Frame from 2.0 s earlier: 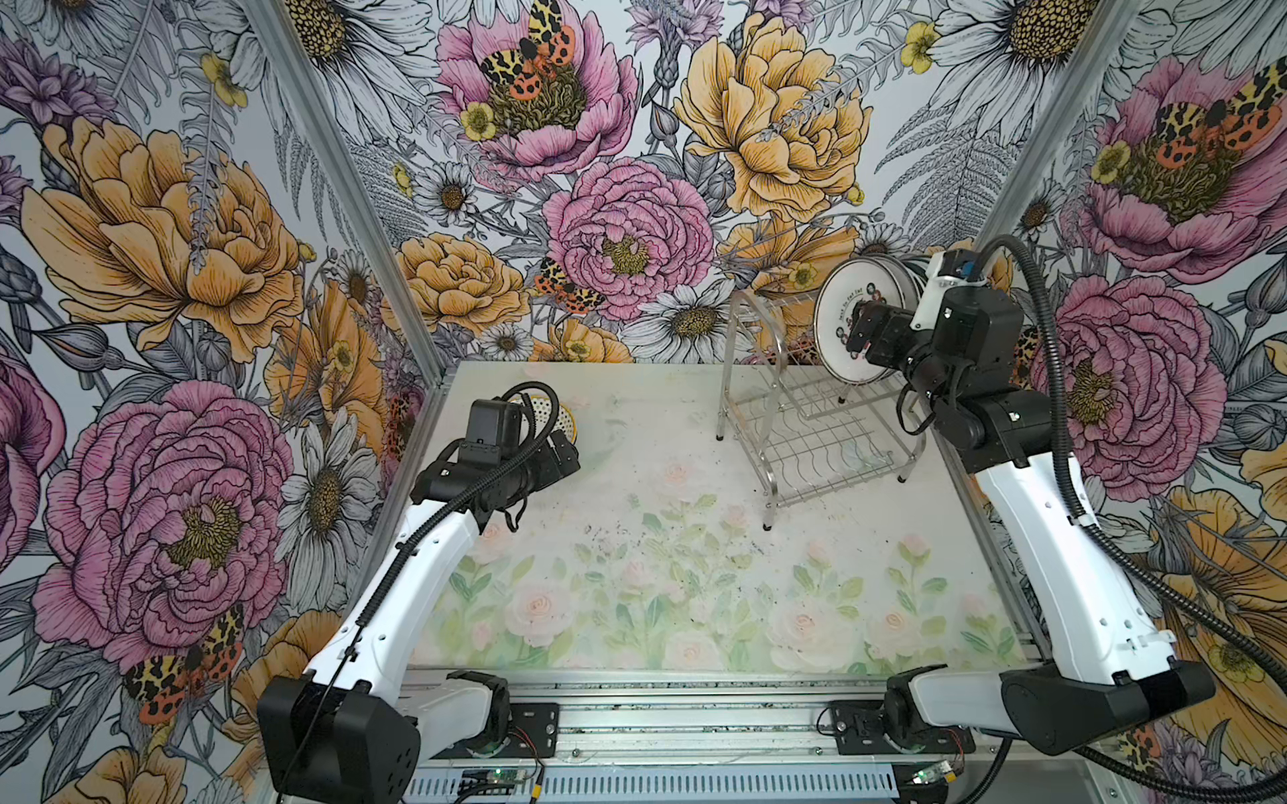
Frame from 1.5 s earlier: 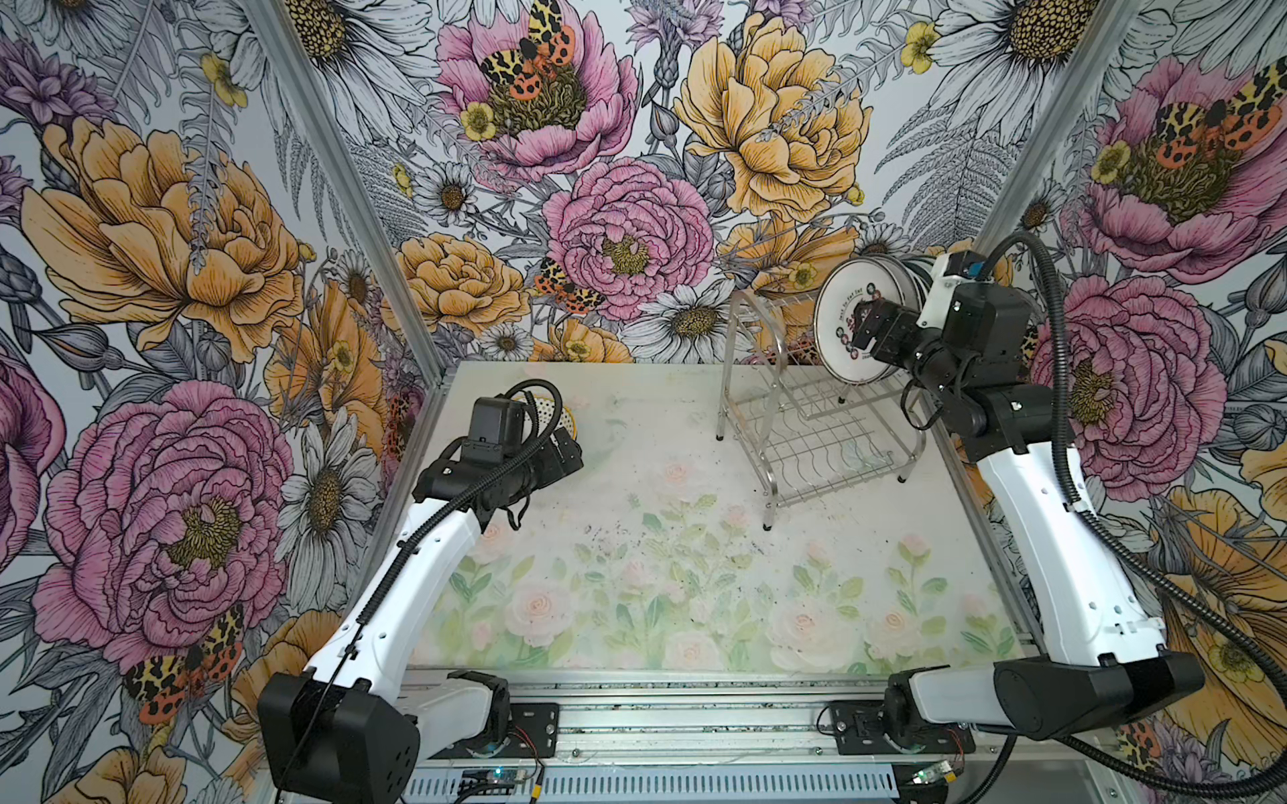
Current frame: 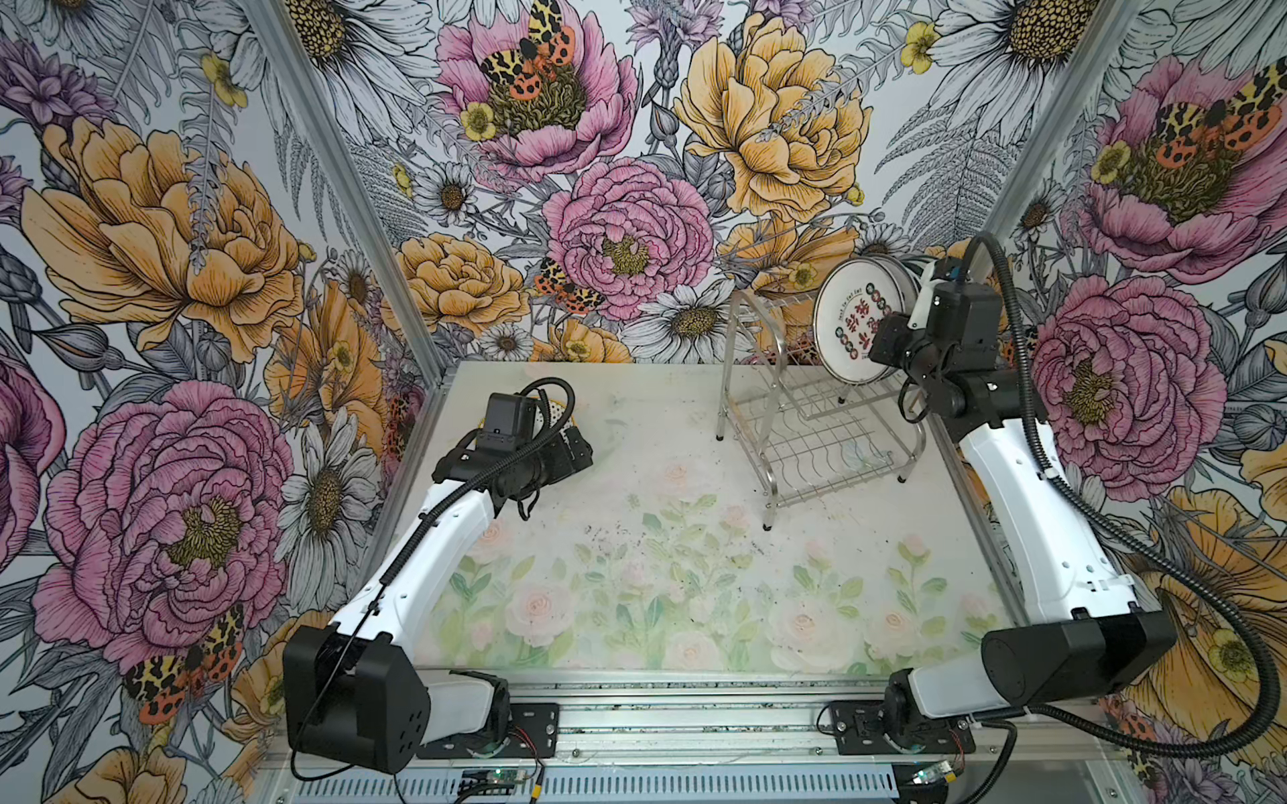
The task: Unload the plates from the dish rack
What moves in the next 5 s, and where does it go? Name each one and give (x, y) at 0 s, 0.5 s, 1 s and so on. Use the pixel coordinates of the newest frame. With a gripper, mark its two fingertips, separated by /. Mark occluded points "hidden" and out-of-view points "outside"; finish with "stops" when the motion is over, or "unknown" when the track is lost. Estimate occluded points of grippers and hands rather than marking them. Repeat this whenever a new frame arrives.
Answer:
white plate with red characters: (859, 320) (861, 316) (861, 316) (867, 290) (900, 280) (913, 346) (829, 470) (756, 509) (709, 504) (690, 494) (673, 493)
robot's left gripper: (545, 473)/(590, 450) (548, 473)/(593, 450) (561, 479)/(608, 457) (562, 478)/(611, 459) (559, 478)/(608, 459) (556, 486)/(604, 467) (562, 505)/(610, 489) (586, 510)/(630, 495) (617, 510)/(652, 498) (639, 507)/(656, 500) (643, 502)/(648, 499)
robot's right gripper: (882, 322)/(898, 327) (894, 324)/(898, 324) (894, 323)/(898, 323) (899, 304)/(902, 305) (929, 268)/(933, 269) (959, 372)/(962, 373) (870, 493)/(872, 494) (799, 515)/(801, 516) (746, 506)/(747, 507) (725, 499)/(726, 500) (721, 498)/(723, 499)

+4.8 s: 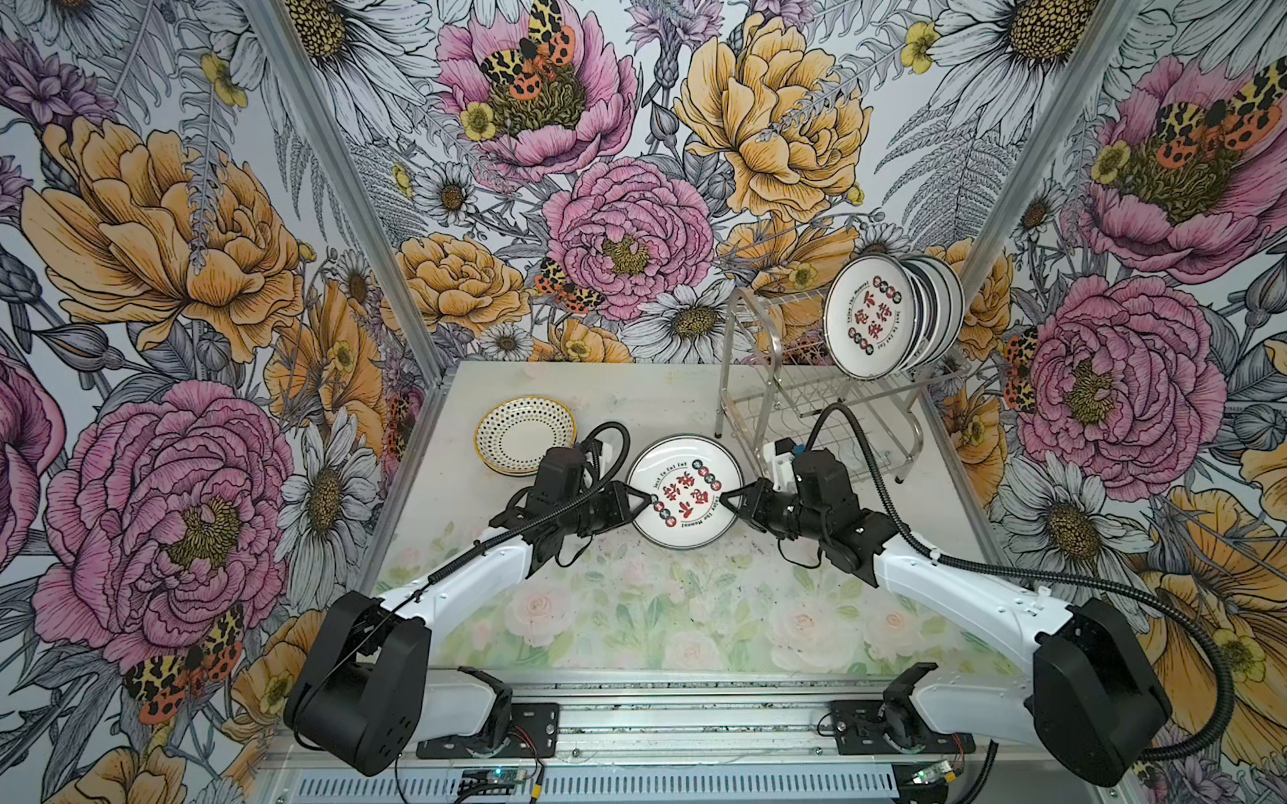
white plate with red characters: (684, 490) (657, 497) (630, 504) (589, 511) (573, 523) stops
robot's left gripper: (643, 504)/(651, 501) (644, 501)/(648, 500) (612, 510)/(614, 509) (553, 527)/(555, 525) (536, 542)/(538, 539) (535, 536)/(537, 534) (530, 553)/(536, 546) (522, 559)/(540, 535) (505, 552)/(536, 513) (534, 508)/(573, 476) (573, 497)/(620, 475)
robot's right gripper: (721, 498)/(722, 499) (717, 500)/(725, 505) (710, 503)/(726, 512) (706, 515)/(725, 522) (692, 498)/(712, 503) (691, 498)/(711, 503) (693, 496)/(713, 500) (694, 494)/(714, 497) (705, 446)/(730, 443) (813, 336)/(857, 339) (882, 307)/(932, 325)

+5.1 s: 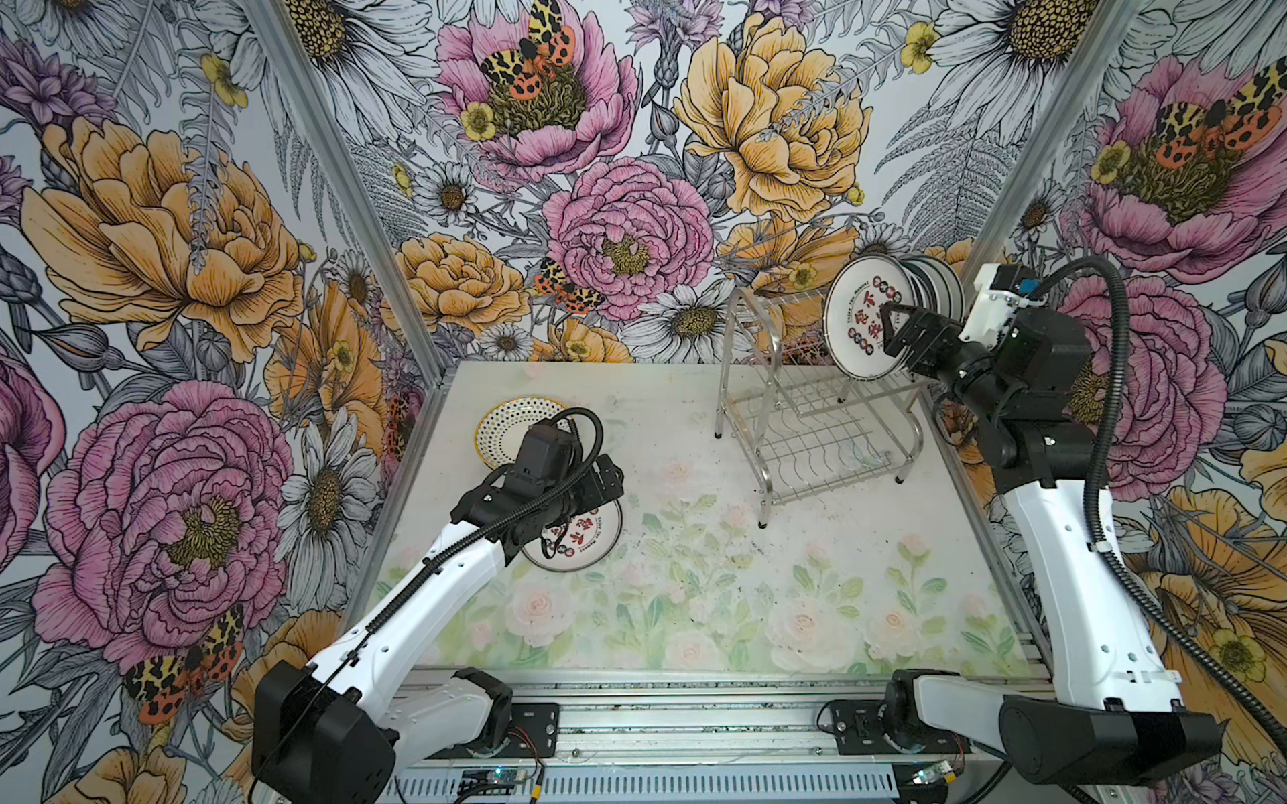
white plate with red characters: (871, 318) (871, 318) (871, 318) (871, 318) (870, 318) (869, 318) (873, 316) (871, 310) (875, 272) (932, 252) (936, 393)
robot's right gripper: (885, 307)/(934, 326) (877, 309)/(923, 327) (871, 310)/(915, 328) (880, 317)/(911, 327) (883, 325)/(903, 331) (889, 328)/(898, 330) (898, 330)/(903, 331) (902, 324)/(906, 324) (906, 287)/(910, 288) (987, 272)/(992, 272) (990, 435)/(994, 436)

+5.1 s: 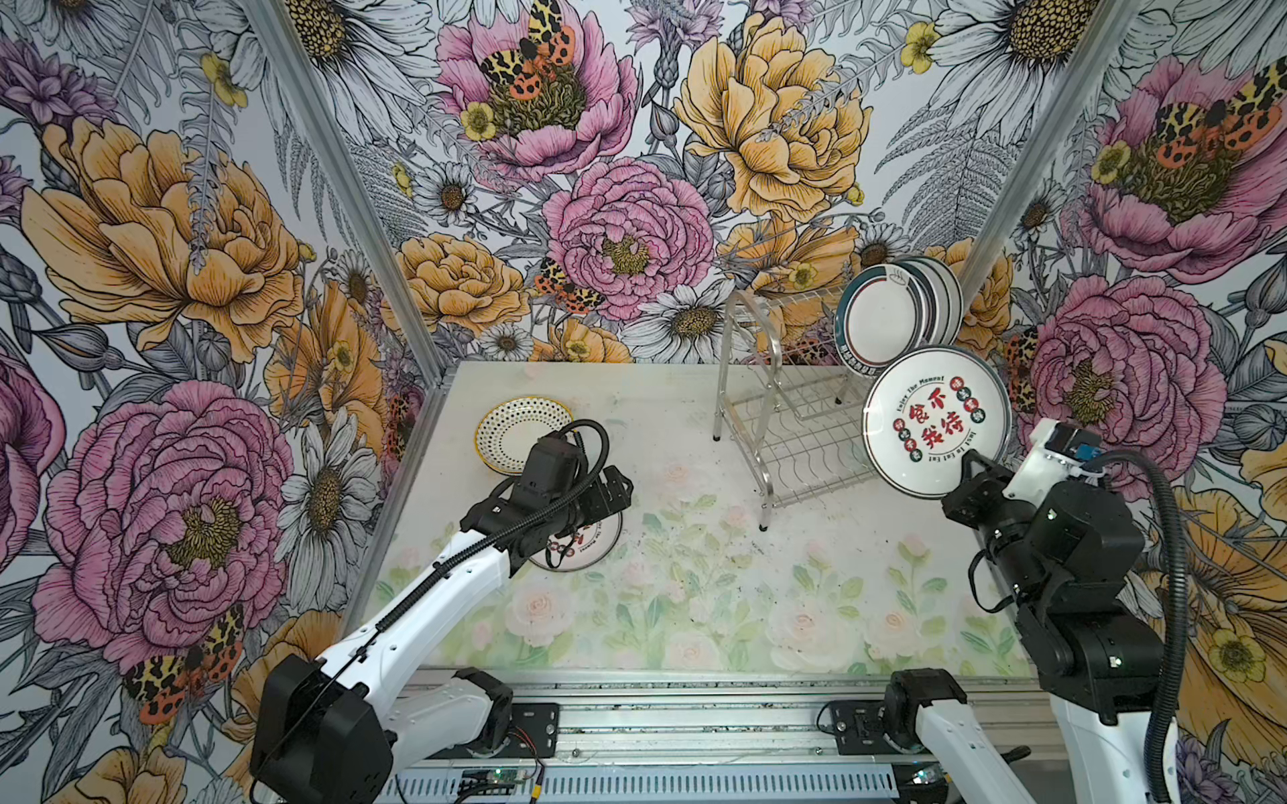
white plate with red characters: (937, 422) (845, 474) (796, 517) (734, 521) (689, 508) (667, 499) (660, 495) (632, 503) (586, 516) (566, 523) (567, 527)
robot's left gripper: (587, 507)/(631, 486) (581, 512)/(626, 491) (594, 514)/(638, 496) (629, 521)/(668, 507) (631, 522)/(664, 509) (625, 521)/(637, 514) (624, 515)/(628, 512) (587, 520)/(589, 519) (544, 540)/(545, 538) (536, 549)/(538, 547) (535, 550)/(537, 547)
robot's right gripper: (966, 453)/(970, 454) (882, 495)/(885, 496) (833, 529)/(836, 531) (765, 530)/(768, 531) (718, 512)/(720, 514) (698, 509)/(699, 510) (690, 504)/(694, 508) (679, 507)/(694, 518) (688, 518)/(707, 528) stops

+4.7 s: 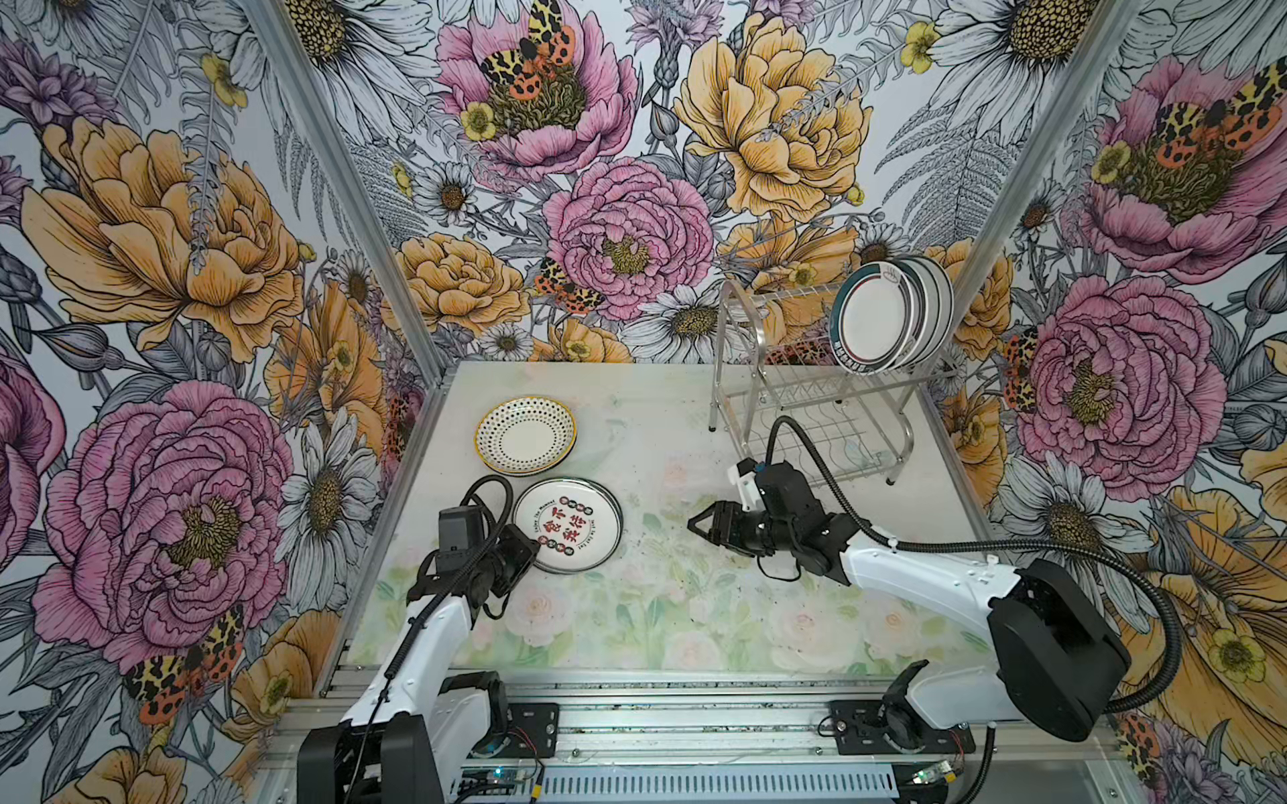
robot's left gripper: (536, 548)/(538, 546) (533, 557)/(539, 549) (529, 566)/(547, 546) (525, 567)/(550, 545) (499, 529)/(541, 495) (573, 479)/(623, 463) (589, 481)/(641, 467) stops
robot's right gripper: (690, 524)/(709, 532) (690, 524)/(711, 532) (690, 523)/(711, 531) (694, 526)/(716, 531) (716, 473)/(749, 467) (849, 321)/(906, 336) (865, 307)/(921, 330) (862, 307)/(915, 329) (864, 311)/(913, 331) (871, 318)/(903, 329) (879, 316)/(899, 321)

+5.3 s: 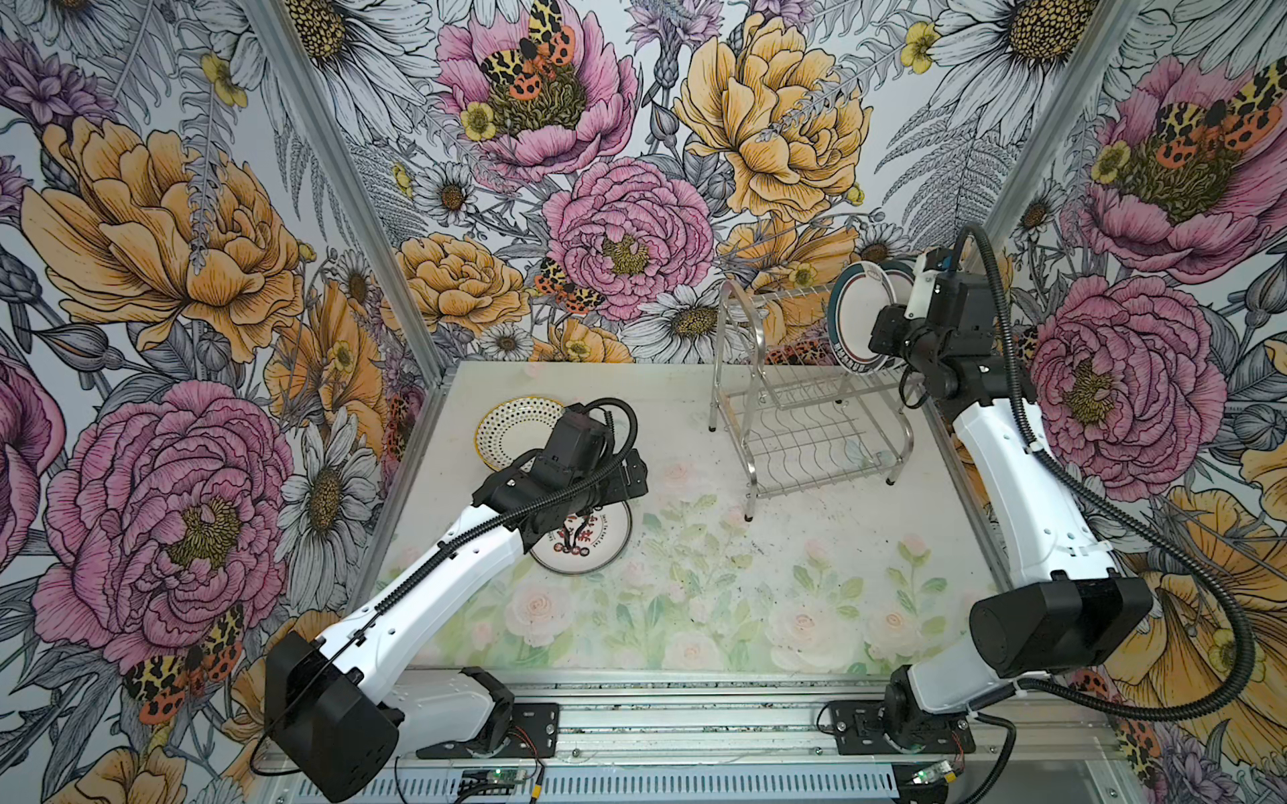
white plate with teal rim: (863, 318) (863, 318) (867, 301) (928, 291) (937, 392) (859, 498) (768, 523) (718, 504) (682, 494) (676, 490) (633, 498)
robot's left gripper: (593, 483)/(644, 469) (587, 490)/(637, 474) (587, 490)/(637, 473) (571, 497)/(623, 481) (557, 507)/(607, 489) (583, 512)/(631, 499) (617, 509)/(659, 500) (623, 516)/(655, 505) (638, 507)/(656, 501) (638, 499)/(643, 496) (596, 504)/(598, 502)
robot's right gripper: (880, 314)/(891, 316) (888, 318)/(891, 318) (894, 302)/(897, 303) (952, 256)/(957, 256) (996, 419)/(1001, 419) (877, 524)/(880, 526) (788, 525)/(790, 527) (740, 505)/(742, 506) (712, 494)/(713, 496) (702, 491)/(706, 495) (690, 491)/(703, 503)

